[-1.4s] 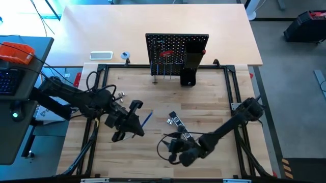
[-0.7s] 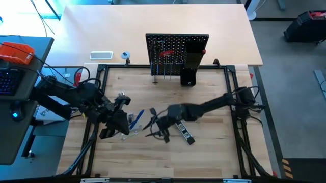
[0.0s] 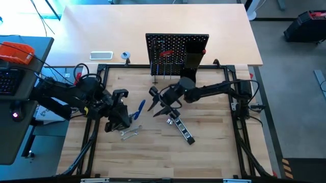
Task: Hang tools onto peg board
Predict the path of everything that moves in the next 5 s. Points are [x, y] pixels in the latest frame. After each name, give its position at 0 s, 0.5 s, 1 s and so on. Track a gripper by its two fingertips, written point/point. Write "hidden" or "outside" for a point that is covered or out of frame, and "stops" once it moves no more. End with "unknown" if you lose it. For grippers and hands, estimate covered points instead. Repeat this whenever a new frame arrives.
blue-handled scissors: [130, 115] [133, 116] [136, 116] [138, 117] [137, 118] [137, 118] [138, 118] [139, 118] [140, 118] stops
robot's left gripper: [129, 127]/[129, 127] [133, 127]/[133, 127] [136, 127]/[136, 127] [135, 127]/[135, 127] [133, 129]/[133, 129] [134, 128]/[134, 128] [136, 127]/[136, 127] [139, 128]/[139, 128] [138, 129]/[138, 129] [142, 126]/[142, 126] [144, 123]/[144, 123]
robot's right gripper: [153, 116]/[149, 111] [153, 108]/[149, 103] [154, 110]/[150, 105] [152, 110]/[148, 104] [153, 113]/[148, 108] [155, 113]/[150, 108] [159, 113]/[153, 108] [158, 111]/[152, 107] [158, 114]/[153, 109] [154, 115]/[151, 112] [152, 115]/[152, 114]

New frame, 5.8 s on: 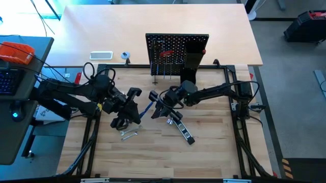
blue-handled scissors: [140, 116] [143, 117] [142, 118] [143, 120] [145, 122] [145, 120] [145, 119] [149, 118] [150, 119] [151, 121] [158, 108]
robot's left gripper: [140, 123]/[140, 123] [144, 126]/[144, 126] [142, 126]/[142, 126] [137, 132]/[137, 132] [144, 133]/[144, 133] [144, 131]/[144, 131] [146, 128]/[146, 128] [149, 125]/[149, 125] [149, 122]/[147, 125] [136, 112]/[130, 121] [145, 98]/[141, 107]
robot's right gripper: [152, 117]/[152, 117] [154, 119]/[150, 116] [154, 120]/[152, 119] [153, 114]/[148, 108] [153, 114]/[147, 108] [153, 114]/[147, 108] [152, 114]/[147, 110] [150, 114]/[148, 112] [153, 118]/[152, 118] [156, 118]/[156, 117] [167, 106]/[167, 105]

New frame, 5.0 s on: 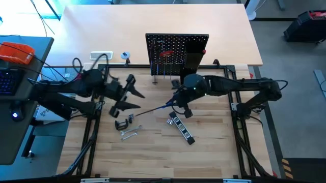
robot's left gripper: [145, 98]/[141, 107] [157, 103]/[154, 111] [156, 107]/[155, 114] [156, 103]/[156, 111] [154, 104]/[154, 111] [154, 107]/[154, 108] [155, 108]/[155, 108] [158, 106]/[158, 107] [164, 104]/[164, 104] [165, 100]/[165, 100] [166, 103]/[166, 103]
robot's right gripper: [167, 106]/[167, 105] [168, 106]/[168, 105] [164, 104]/[164, 104] [162, 105]/[162, 105] [162, 107]/[162, 107] [163, 106]/[163, 105] [165, 107]/[164, 104] [171, 107]/[170, 99] [188, 98]/[188, 89] [183, 106]/[183, 96] [173, 105]/[172, 94]

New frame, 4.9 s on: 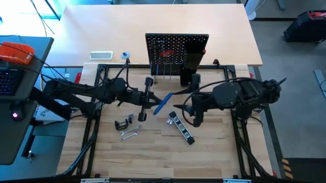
blue-handled scissors: [155, 104] [157, 104] [159, 105] [163, 101] [167, 95] [176, 81] [190, 56] [199, 41] [197, 42] [197, 44] [198, 47]
robot's left gripper: [166, 103]/[166, 103] [165, 105]/[165, 105] [166, 106]/[166, 106] [166, 107]/[166, 107] [167, 103]/[167, 103] [168, 90]/[168, 99] [162, 79]/[165, 92] [160, 88]/[162, 100] [160, 91]/[161, 103] [153, 97]/[154, 108] [152, 101]/[153, 112]
robot's right gripper: [174, 105]/[173, 94] [173, 104]/[172, 94] [166, 108]/[165, 99] [167, 105]/[167, 103] [169, 99]/[169, 98] [178, 84]/[178, 83] [196, 58]/[196, 57] [208, 39]/[208, 38] [207, 41]/[207, 40] [198, 48]/[199, 47] [199, 49]/[201, 46]

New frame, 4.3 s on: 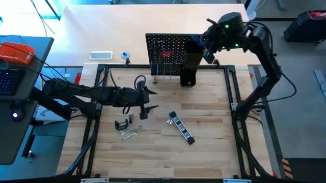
blue-handled scissors: [196, 43] [198, 46] [200, 48] [201, 50] stops
robot's left gripper: [157, 94]/[158, 105] [152, 100]/[153, 111] [151, 101]/[151, 112] [151, 104]/[151, 115] [154, 119]/[151, 129] [162, 120]/[160, 129] [167, 120]/[164, 129] [169, 118]/[168, 125] [170, 119]/[169, 126] [171, 123]/[171, 127] [170, 125]/[170, 126]
robot's right gripper: [200, 46]/[200, 46] [198, 49]/[199, 47] [199, 48]/[201, 43] [206, 50]/[208, 44] [203, 99]/[202, 93] [193, 118]/[194, 113] [181, 130]/[182, 126] stops

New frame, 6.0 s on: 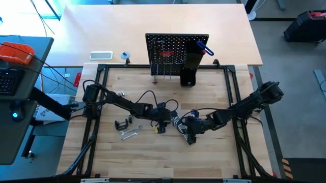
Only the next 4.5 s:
robot's left gripper: [170, 117]/[170, 123] [170, 120]/[170, 124] [171, 120]/[171, 125] [171, 119]/[171, 121] [169, 118]/[169, 119] [169, 120]/[169, 122] [171, 124]/[170, 125] stops
robot's right gripper: [181, 129]/[182, 125] [181, 129]/[182, 124] [181, 129]/[182, 124] [181, 129]/[182, 124] [181, 130]/[181, 125] [178, 130]/[177, 125] [176, 129]/[175, 124] [174, 128]/[173, 123] stops

